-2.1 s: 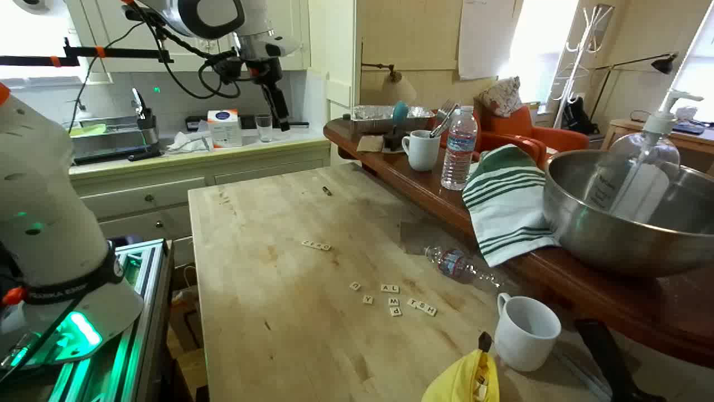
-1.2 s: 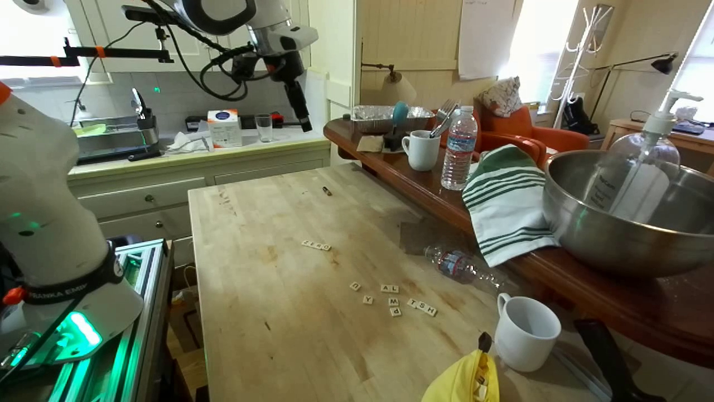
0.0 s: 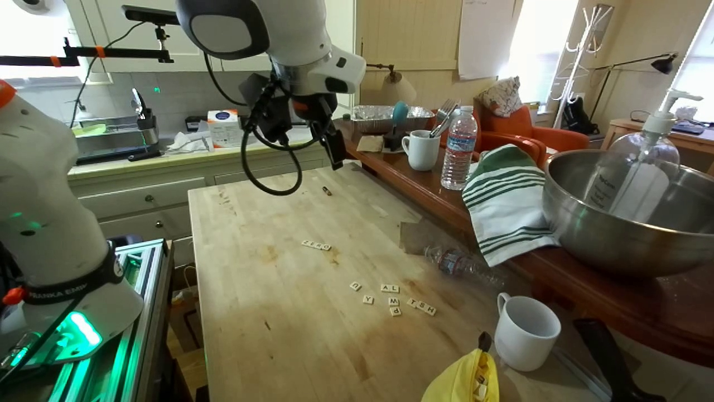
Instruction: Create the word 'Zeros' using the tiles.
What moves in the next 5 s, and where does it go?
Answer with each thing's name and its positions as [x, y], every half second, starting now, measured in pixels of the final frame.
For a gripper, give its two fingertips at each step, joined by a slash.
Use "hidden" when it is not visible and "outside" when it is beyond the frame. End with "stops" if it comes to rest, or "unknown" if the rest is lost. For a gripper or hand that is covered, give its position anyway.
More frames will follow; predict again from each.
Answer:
gripper: [337, 168]/[319, 142] [340, 173]/[320, 148] [357, 218]/[332, 194] [387, 234]/[356, 214] [399, 243]/[367, 223] [412, 260]/[378, 242] [429, 299]/[406, 284] [433, 299]/[430, 298] [433, 304]/[433, 304] [431, 305]/[430, 305] [424, 304]/[423, 304]

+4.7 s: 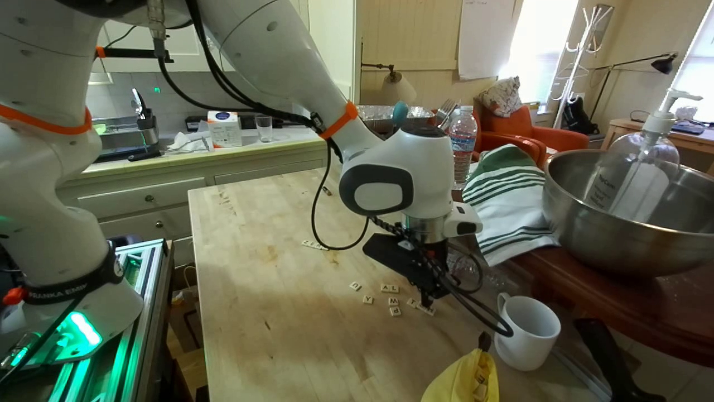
cream letter tile S: [421, 306] [421, 306] [421, 306] [421, 306] [421, 306] [421, 306] [420, 305] [417, 298] [409, 289] [396, 280] [372, 271]
gripper: [428, 306]/[427, 305] [423, 303]/[422, 303] [422, 302]/[421, 302] [424, 300]/[423, 299] [426, 299]/[425, 299] [423, 305]/[423, 305] [422, 308]/[422, 308] [420, 298]/[419, 298] [416, 291]/[416, 290] [396, 279]/[396, 279] [372, 271]/[371, 271]

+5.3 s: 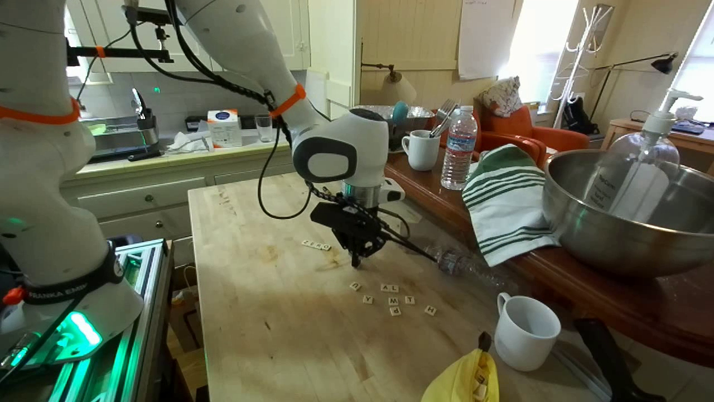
cream letter tile S: [356, 265] [344, 259] [336, 251] stops
gripper: [357, 265]/[356, 265] [345, 258]/[345, 258] [337, 250]/[336, 250] [335, 249]/[335, 249] stops

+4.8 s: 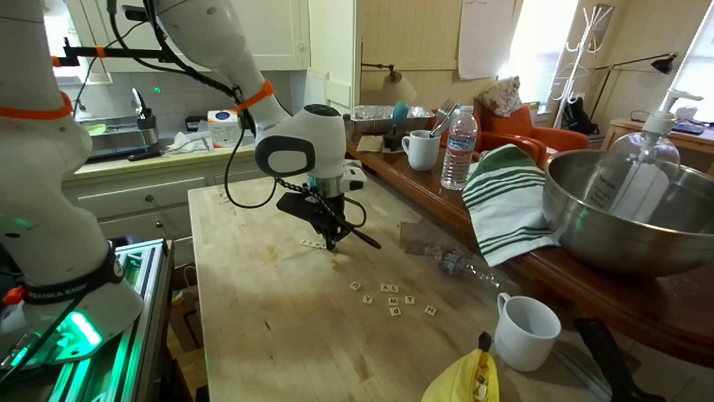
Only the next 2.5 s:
gripper: [332, 248]/[331, 248] [332, 248]/[332, 247] [333, 244]/[332, 244] [326, 241]/[315, 237] [327, 235]/[299, 227] [326, 231]/[295, 222]

